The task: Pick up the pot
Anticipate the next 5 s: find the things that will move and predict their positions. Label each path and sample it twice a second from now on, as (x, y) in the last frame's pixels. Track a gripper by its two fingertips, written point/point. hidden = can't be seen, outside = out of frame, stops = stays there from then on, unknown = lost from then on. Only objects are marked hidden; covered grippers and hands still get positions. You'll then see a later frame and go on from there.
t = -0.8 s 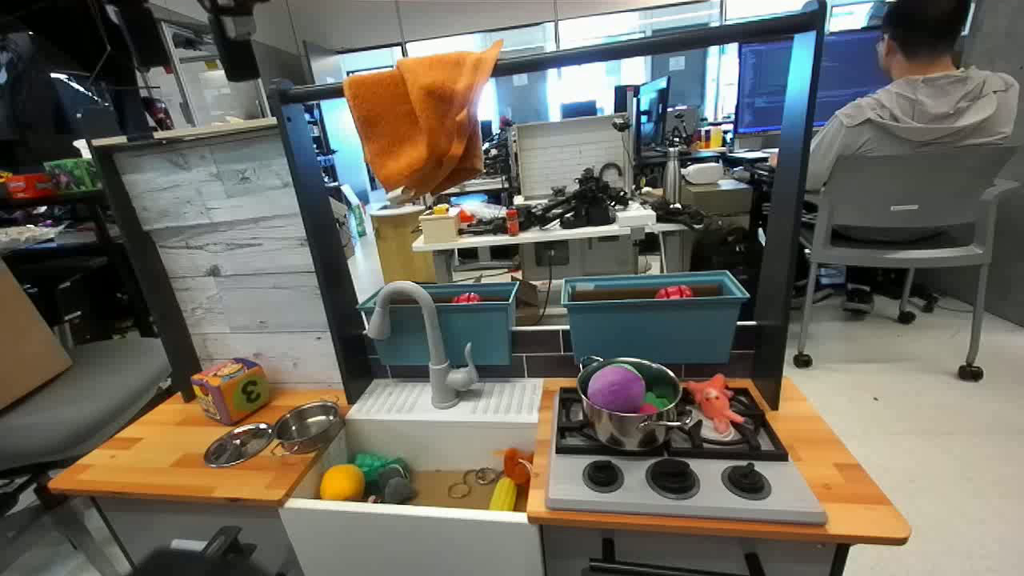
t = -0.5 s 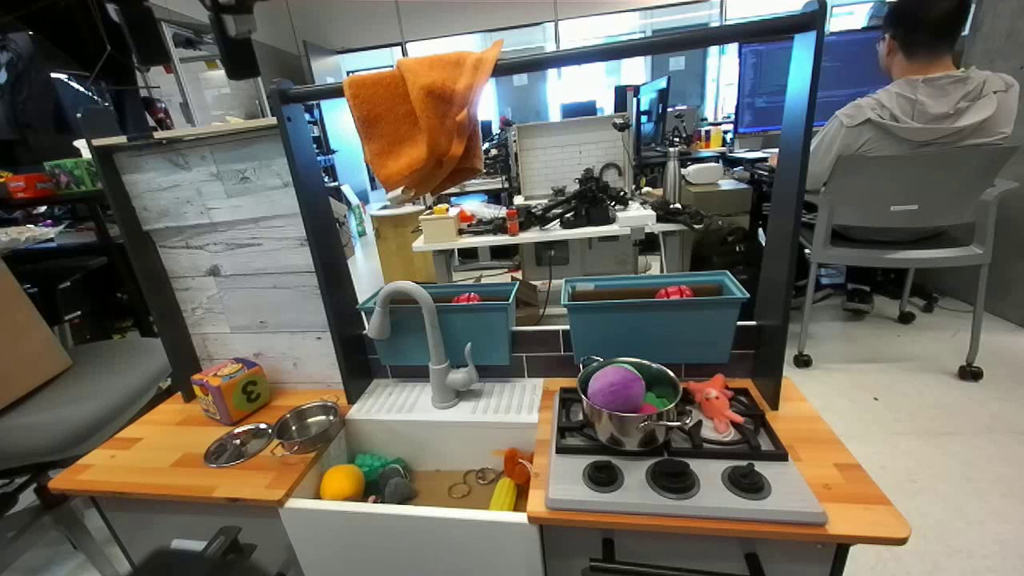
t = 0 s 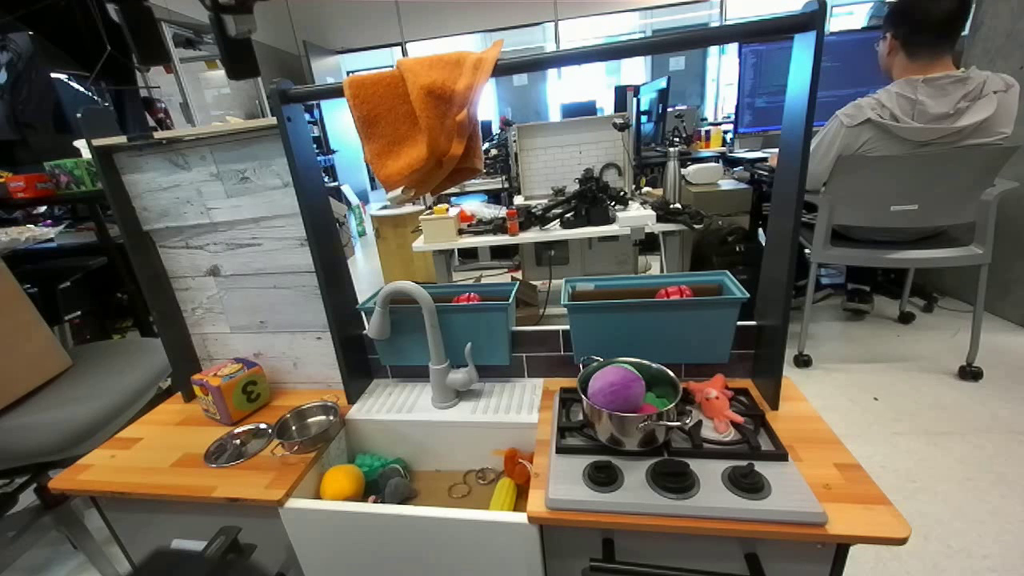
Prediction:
green plush toy: (646, 402) (646, 402) (646, 402) (646, 402) (646, 402) (646, 402) (646, 402) (646, 402) (646, 402) (637, 396) (627, 391)
gripper: (244, 75)/(162, 65) (244, 75)/(162, 65) (244, 75)/(162, 65) (244, 77)/(162, 67) (293, 140)/(217, 129) (418, 238)/(352, 226) (563, 274)/(501, 254) (596, 331)/(555, 295) (590, 370)/(561, 332) (615, 364)/(589, 327) (627, 417)/(613, 378)

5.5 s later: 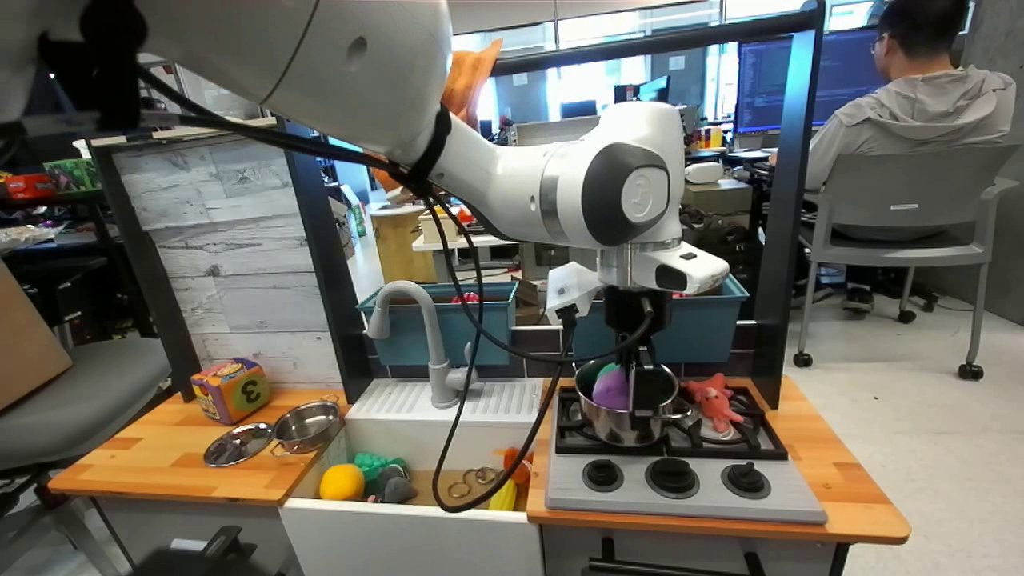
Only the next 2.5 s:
large steel pot: (627, 402) (609, 402) (605, 402) (603, 402) (619, 402) (630, 408)
purple plush ball: (614, 392) (553, 396) (424, 470) stops
green plush toy: (618, 386) hidden (594, 387) (592, 387) (606, 389) (613, 392)
gripper: (641, 430)/(633, 405) (628, 421)/(626, 416) (614, 408)/(612, 405) (608, 408)/(607, 405) (636, 411)/(634, 407) (650, 431)/(643, 410)

